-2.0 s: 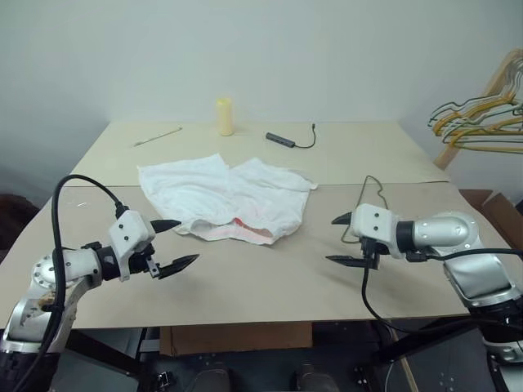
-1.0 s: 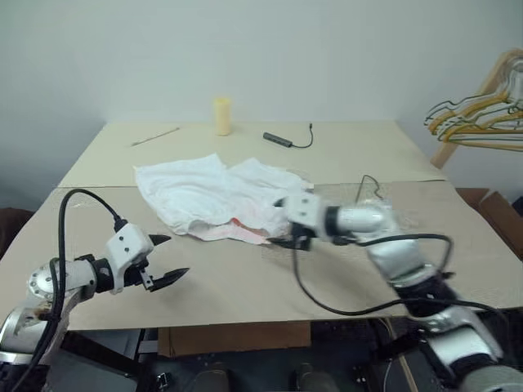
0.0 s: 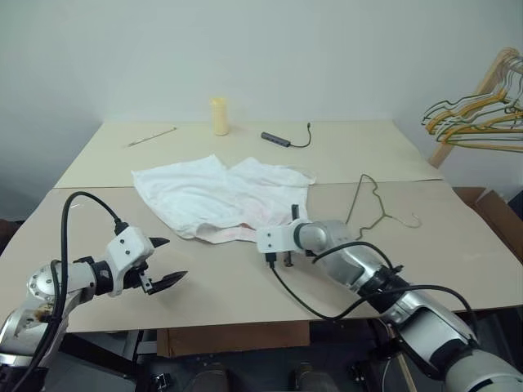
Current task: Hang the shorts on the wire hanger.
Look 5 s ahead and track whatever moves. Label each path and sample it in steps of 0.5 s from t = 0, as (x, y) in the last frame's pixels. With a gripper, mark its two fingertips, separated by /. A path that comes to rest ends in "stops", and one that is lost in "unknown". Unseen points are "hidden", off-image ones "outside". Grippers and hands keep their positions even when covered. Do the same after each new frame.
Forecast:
white shorts: (224, 199) (257, 207) (257, 207) (257, 207) (260, 207) (261, 207) (259, 205) (237, 199) (202, 227) (215, 248) (215, 256)
green wire hanger: (370, 212) (360, 207) (360, 207) (360, 207) (362, 208) (364, 208) (357, 207) (342, 202) (346, 205) (351, 208) (350, 207)
left gripper: (170, 241)/(188, 271) (174, 241)/(190, 273) (171, 238)/(186, 269) (165, 237)/(178, 268) (150, 224)/(162, 247) (164, 214)/(175, 234) (170, 221)/(172, 225) (145, 228)/(145, 231) (111, 284)/(112, 287) (129, 312)/(129, 316) (138, 300)/(140, 315)
right gripper: (264, 232)/(263, 236) (328, 212)/(328, 216) (291, 209)/(289, 245) (272, 225)/(274, 248) (279, 243)/(280, 247) (278, 239)/(279, 243) (279, 238)/(279, 243) (256, 212)/(256, 217) (249, 236)/(250, 239) (284, 267)/(285, 270) (293, 256)/(293, 267)

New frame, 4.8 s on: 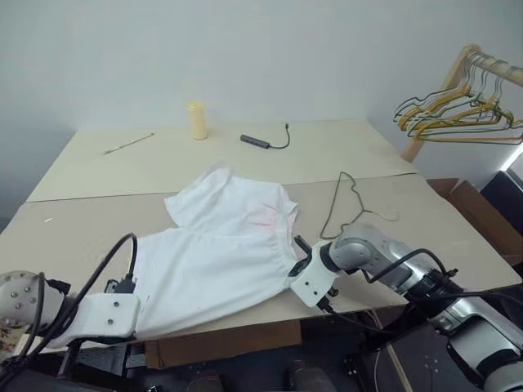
white shorts: (216, 254) (213, 260) (210, 264) (208, 265) (202, 267) (204, 266) stops
green wire hanger: (350, 207) (350, 207) (348, 206) (337, 199) (310, 204) (311, 204) (312, 204) (310, 195) (281, 151) (257, 138) (250, 143)
left gripper: (132, 324)/(132, 328) (148, 264)/(151, 294) (173, 225)/(177, 268) (199, 218)/(203, 256) (195, 221)/(200, 260) (193, 223)/(199, 262) (191, 224)/(198, 263) (198, 208)/(205, 243) (229, 149)/(234, 161) (234, 124)/(238, 127) (226, 127)/(229, 130)
right gripper: (288, 274)/(290, 277) (301, 231)/(297, 253) (313, 210)/(308, 237) (335, 226)/(332, 234) (338, 225)/(335, 231) (335, 224)/(332, 229) (331, 222)/(329, 227) (325, 216)/(323, 222) (301, 195)/(298, 199) (285, 190)/(279, 197) (284, 190)/(272, 204)

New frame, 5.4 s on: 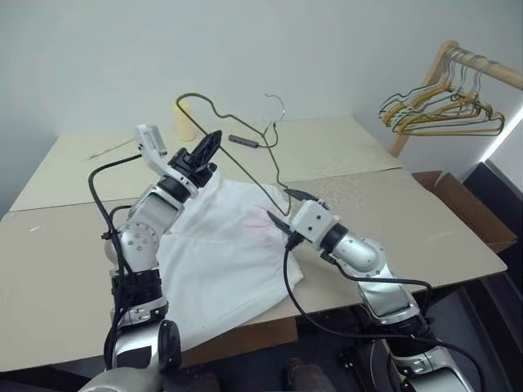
green wire hanger: (244, 147) (237, 142) (230, 137) (230, 133) (250, 130) (269, 127) (332, 218) (345, 252) (339, 250) (333, 247) (327, 238)
left gripper: (219, 130)/(222, 133) (206, 124)/(208, 127) (190, 118)/(192, 122) (186, 123)/(189, 129) (200, 157)/(208, 172) (213, 192)/(227, 215) (202, 226)/(211, 257) (208, 234)/(216, 265) stops
right gripper: (283, 189)/(266, 211) (277, 203)/(263, 224) (271, 213)/(264, 230) (267, 220)/(263, 235) (272, 219)/(270, 228) (278, 218)/(277, 221) (341, 275)/(341, 279) (358, 302)/(358, 305) (353, 301)/(353, 304) (350, 297)/(350, 301) (347, 288)/(347, 292)

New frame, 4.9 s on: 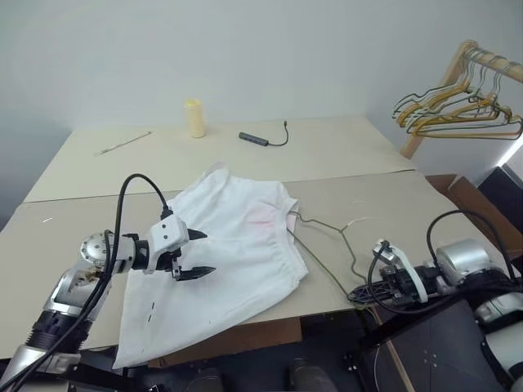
white shorts: (212, 262) (217, 260) (223, 258) (233, 253) (237, 241) (223, 248) (221, 250) (219, 251) (217, 252) (213, 253) (209, 253)
green wire hanger: (328, 244) (322, 230) (317, 220) (312, 203) (300, 177) (265, 180) (255, 187) (250, 190) (245, 193) (238, 179) (232, 168)
left gripper: (208, 237)/(217, 269) (208, 238)/(217, 271) (208, 241)/(217, 273) (210, 239)/(219, 272) (214, 176)/(227, 214) (196, 130)/(203, 171) (203, 149)/(207, 179) (207, 164)/(211, 183) (209, 177)/(212, 187) (202, 170)/(205, 178) (196, 165)/(198, 171)
right gripper: (347, 295)/(347, 298) (341, 278)/(341, 281) (333, 265)/(334, 269) (326, 248)/(327, 252) (320, 223)/(320, 226) (306, 220)/(306, 223) (300, 222)/(300, 226) (298, 223)/(298, 226) (297, 223)/(297, 226) (316, 216)/(305, 227) (323, 213)/(303, 230)

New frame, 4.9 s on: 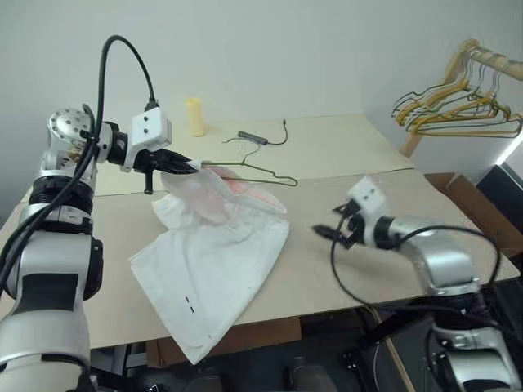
white shorts: (209, 253) (207, 253) (206, 255) (233, 250) (240, 242) (247, 233) (245, 237) (248, 240) (253, 247) (254, 246) (263, 238)
green wire hanger: (233, 168) (230, 167) (228, 171) (225, 182) (227, 180) (229, 176) (229, 178) (233, 183) (240, 186) (240, 184) (266, 176)
left gripper: (196, 165)/(199, 171) (195, 163)/(197, 170) (192, 170)/(195, 176) (187, 179)/(190, 185) (189, 177)/(191, 183) (190, 174)/(193, 180) (191, 175)/(194, 181) (194, 179)/(196, 185) (200, 181)/(203, 189) (199, 177)/(203, 185) (189, 109)/(208, 145)
right gripper: (332, 210)/(311, 228) (289, 227)/(271, 237) (280, 226)/(278, 229) (307, 212)/(305, 214) (307, 190)/(305, 193) (303, 163)/(301, 166) (287, 177)/(284, 180) (284, 180)/(277, 198) (288, 185)/(279, 203) (284, 194)/(280, 199) (305, 193)/(301, 198)

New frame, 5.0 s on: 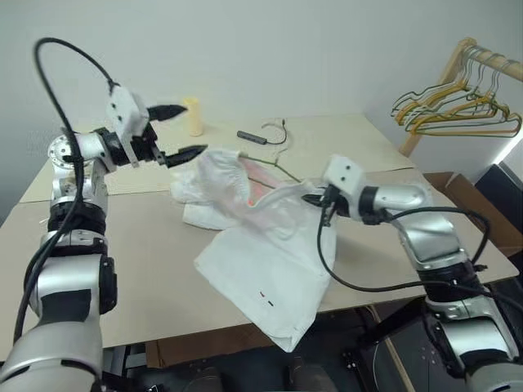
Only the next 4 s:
white shorts: (263, 238) (343, 240) (422, 231) (444, 227) (453, 228) (456, 229) (458, 231) (454, 237) (474, 247)
green wire hanger: (266, 176) (381, 190) (483, 180) hidden hidden hidden hidden hidden hidden
left gripper: (189, 109)/(208, 145) (194, 128)/(215, 159) (202, 132)/(220, 165) (208, 137)/(223, 172) (211, 145)/(225, 181) (212, 148)/(223, 185) (213, 148)/(223, 187) (212, 153)/(225, 190) (170, 202)/(189, 230)
right gripper: (305, 193)/(301, 198) (400, 209)/(396, 213) (474, 195)/(470, 199) outside outside outside outside outside (347, 173)/(317, 189)

